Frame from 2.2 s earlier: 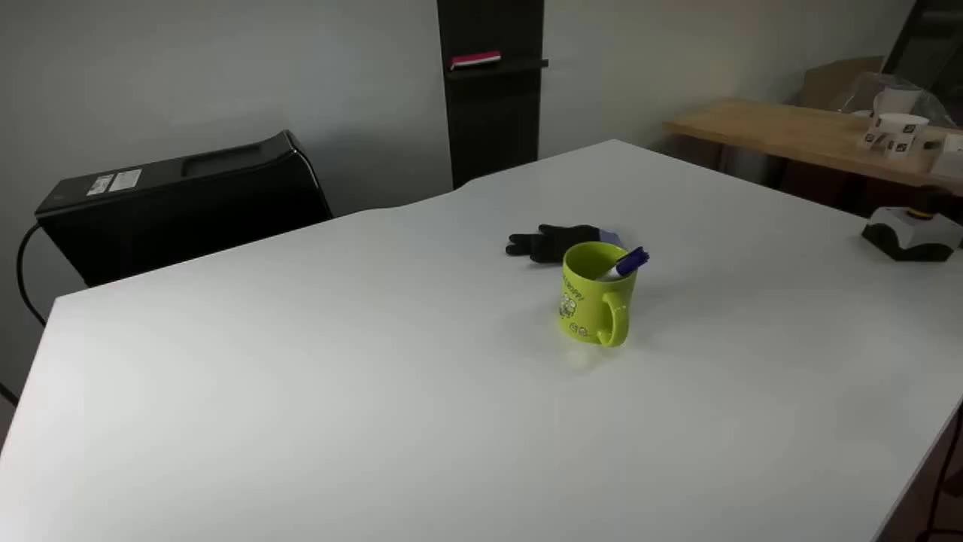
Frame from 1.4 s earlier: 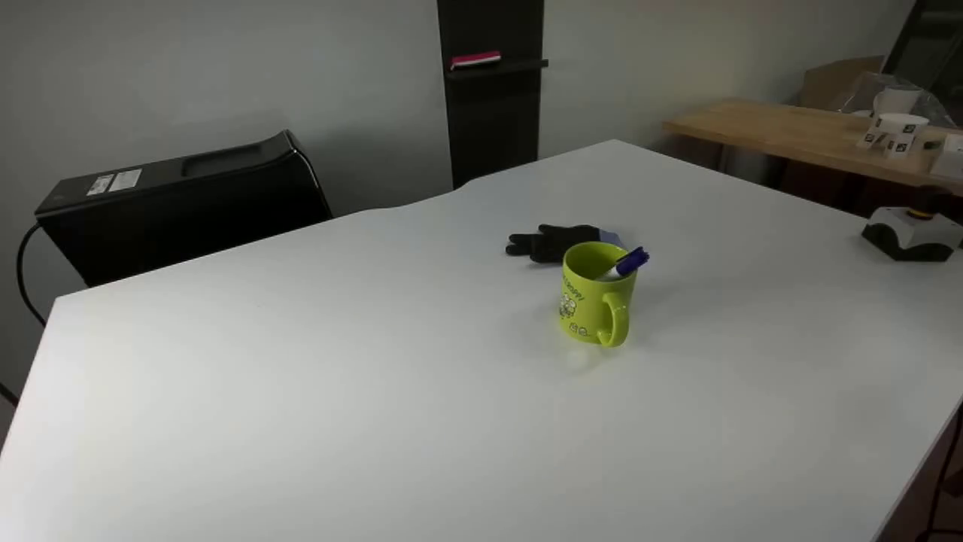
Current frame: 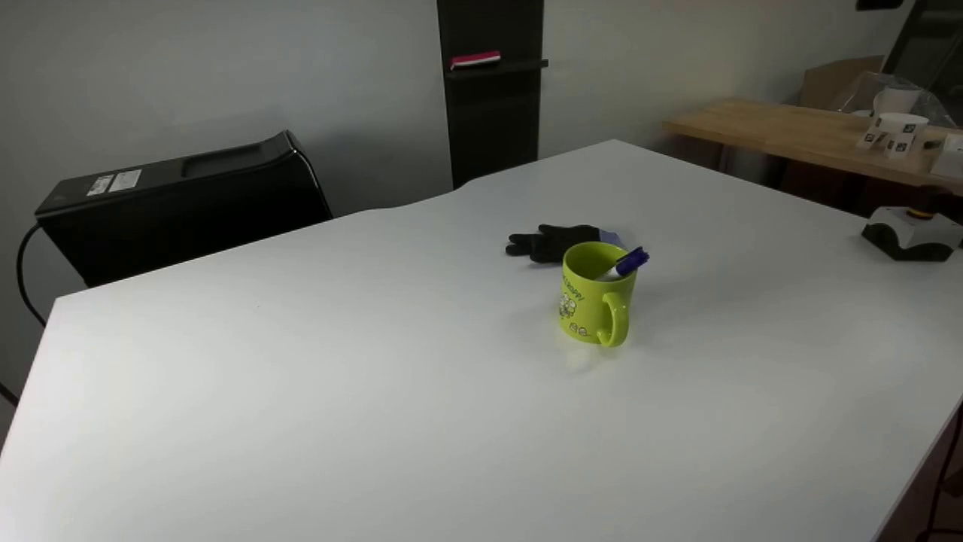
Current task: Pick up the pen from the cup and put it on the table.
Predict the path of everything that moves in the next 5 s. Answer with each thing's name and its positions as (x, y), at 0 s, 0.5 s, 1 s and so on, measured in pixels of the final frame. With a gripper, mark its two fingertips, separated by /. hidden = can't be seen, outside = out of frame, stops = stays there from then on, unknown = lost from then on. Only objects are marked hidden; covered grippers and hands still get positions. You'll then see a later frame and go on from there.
gripper: outside/(875, 6) (799, 41)/(811, 74) (793, 68)/(795, 99) (793, 66)/(795, 97) (793, 105)/(811, 142) (775, 189)/(833, 242) (734, 229)/(792, 291) (686, 248)/(730, 310) (642, 232)/(676, 290) (630, 222)/(662, 277) (639, 217)/(669, 268)

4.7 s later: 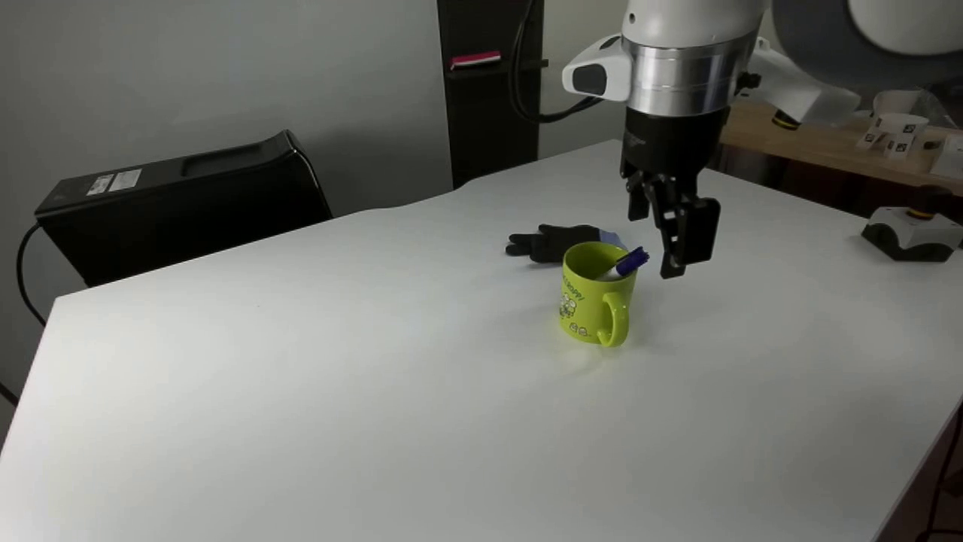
white marker with blue cap: (605, 280) (605, 280) (605, 280) (604, 280) (599, 265) (590, 236) (581, 207) (555, 182) (539, 217) (583, 294) (641, 371)
lime green mug: (597, 294) (597, 294) (597, 294) (597, 294) (593, 293) (586, 292) (579, 291) stops
gripper: (637, 219)/(669, 272) (635, 219)/(665, 270) (628, 225)/(657, 276) (632, 240)/(648, 270) (637, 250)/(643, 262) (631, 230)/(637, 241) (614, 171)/(620, 182) (587, 128)/(592, 138) (573, 186)/(577, 200) (632, 252)/(637, 272) (687, 346)/(697, 369)

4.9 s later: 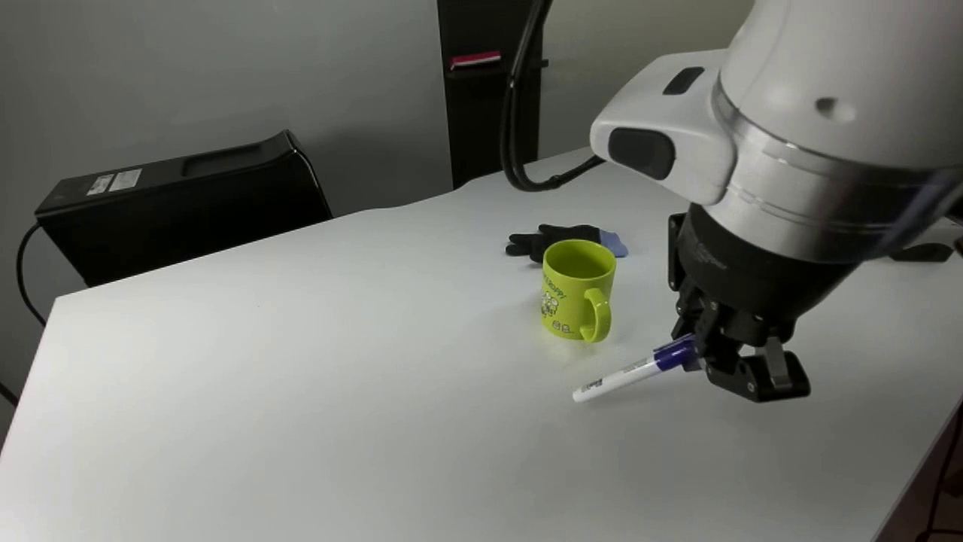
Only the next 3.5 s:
white marker with blue cap: (638, 370) (663, 373) (688, 375) (718, 398) (717, 406) (726, 423) (739, 438) (739, 438)
gripper: (682, 340)/(692, 363) (713, 368)/(724, 390) (727, 344)/(738, 364) (774, 376)/(790, 394) (743, 335)/(773, 361) (675, 248)/(726, 288) (678, 212)/(715, 264) (689, 215)/(693, 273)

